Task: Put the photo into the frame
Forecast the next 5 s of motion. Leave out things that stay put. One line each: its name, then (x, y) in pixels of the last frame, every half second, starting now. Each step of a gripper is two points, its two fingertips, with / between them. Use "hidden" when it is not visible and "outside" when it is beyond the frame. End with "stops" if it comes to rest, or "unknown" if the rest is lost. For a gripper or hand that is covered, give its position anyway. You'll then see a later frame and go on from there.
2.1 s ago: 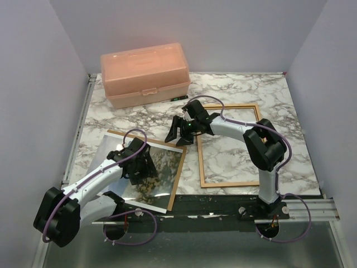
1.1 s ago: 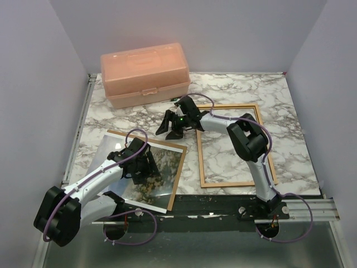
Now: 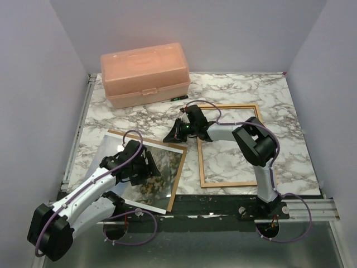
clear plastic sheet: (139, 170) (148, 173) (156, 177) (160, 180) (160, 180) (163, 181) (178, 186) (189, 187) (189, 187) (191, 188) (194, 189)
robot's left gripper: (146, 181)/(160, 174) (148, 174)/(162, 167) (151, 180)/(165, 174) (148, 192)/(162, 185) (142, 198)/(157, 191) (149, 193)/(164, 186) (154, 190)/(168, 182) (148, 191)/(162, 183) (151, 188)/(165, 180) (156, 182)/(171, 176) (154, 181)/(170, 175)
robot's right gripper: (164, 141)/(164, 141) (188, 135)/(188, 135) (215, 158)/(224, 164) (212, 159)/(229, 164) (200, 145)/(217, 148) (200, 154)/(213, 157) (209, 169)/(221, 174) (205, 150)/(221, 154) (198, 155)/(210, 158) (206, 167)/(219, 170) (207, 164)/(220, 169)

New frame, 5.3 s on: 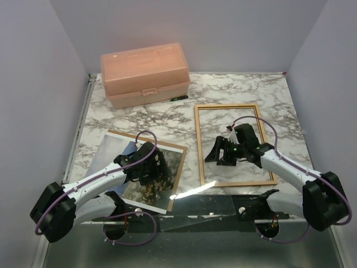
clear plastic sheet: (195, 190) (212, 180) (228, 169) (244, 159) (261, 138) (254, 123) (251, 123) (247, 124) (238, 125) (231, 127) (220, 131)
wooden picture frame: (233, 144) (233, 144) (233, 144) (233, 144) (233, 144) (233, 144) (231, 145) (224, 147) (214, 150) (207, 153) (206, 154)
landscape photo: (134, 171) (134, 171) (134, 171) (134, 171) (134, 171) (134, 171) (134, 171) (132, 171) (126, 172) (120, 172) (119, 171)
brown backing board: (137, 169) (137, 169) (137, 169) (137, 169) (137, 169) (137, 169) (137, 169) (135, 169) (129, 169) (122, 168) (121, 167)
robot's left gripper: (154, 181)/(170, 175) (154, 181)/(170, 175) (155, 180)/(171, 174) (157, 178)/(173, 173) (170, 172)/(187, 168) (192, 165)/(209, 164) (192, 167)/(201, 167) (186, 169)/(190, 169) (176, 174)/(179, 173) (169, 177)/(173, 177) (167, 168)/(182, 167)
robot's right gripper: (205, 160)/(216, 163) (203, 158)/(209, 160) (208, 156)/(208, 156) (218, 127)/(218, 127) (241, 111)/(242, 111) (261, 107)/(261, 107) (258, 110)/(259, 110) (255, 112)/(255, 112) (248, 116)/(248, 116) (240, 118)/(240, 118) (233, 121)/(234, 121)

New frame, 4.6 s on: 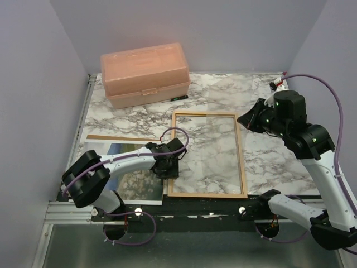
clear plastic sheet: (229, 128) (218, 132) (205, 134) (204, 141) (206, 143) (206, 145) (206, 146) stops
robot's left gripper: (166, 177)/(175, 177) (167, 161)/(182, 159) (165, 145)/(179, 142) (159, 161)/(172, 157) (161, 163)/(171, 161) (164, 164)/(170, 162) stops
robot's right gripper: (239, 119)/(239, 119) (232, 120)/(232, 120) (220, 111)/(220, 111) (219, 118)/(220, 118) (227, 115)/(227, 115) (226, 119)/(226, 119) (226, 123)/(226, 123) (226, 128)/(226, 128) (226, 126)/(226, 126) (225, 123)/(225, 123) (224, 125)/(224, 125)

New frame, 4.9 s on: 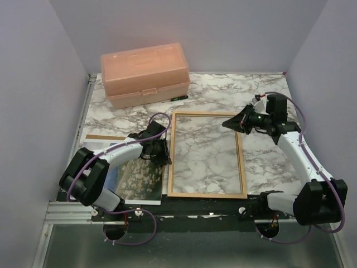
robot's right gripper: (224, 124)/(224, 124) (223, 130)/(223, 130) (223, 131)/(223, 131) (227, 133)/(227, 134) (226, 131)/(226, 131) (226, 118)/(226, 119) (224, 123)/(224, 123) (223, 128)/(223, 128) (222, 128)/(222, 128) (222, 127)/(222, 127) (223, 130)/(223, 130)

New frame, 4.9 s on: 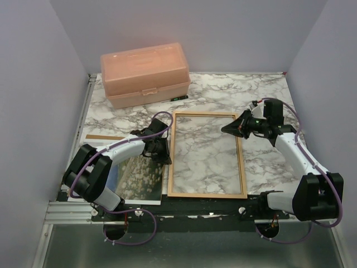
robot's right gripper: (222, 130)/(222, 130) (224, 133)/(224, 133) (227, 137)/(227, 137) (227, 138)/(228, 138) (226, 140)/(228, 142) (221, 141)/(231, 149) (218, 144)/(232, 151) (219, 149)/(235, 155) (221, 151)/(237, 157) (223, 151)/(240, 156) (223, 149)/(240, 155)

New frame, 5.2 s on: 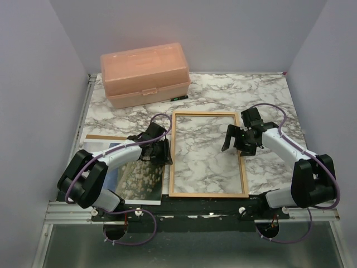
robot's left gripper: (165, 163)/(172, 162) (166, 164)/(174, 162) (169, 165)/(177, 163) stops
robot's right gripper: (223, 149)/(240, 155) (226, 150)/(243, 155) (224, 152)/(241, 157) (217, 155)/(233, 161) (218, 147)/(234, 153) (221, 156)/(238, 163) (220, 169)/(240, 173) (224, 182)/(245, 185) (223, 182)/(244, 185) (206, 169)/(224, 174) (208, 137)/(226, 143)

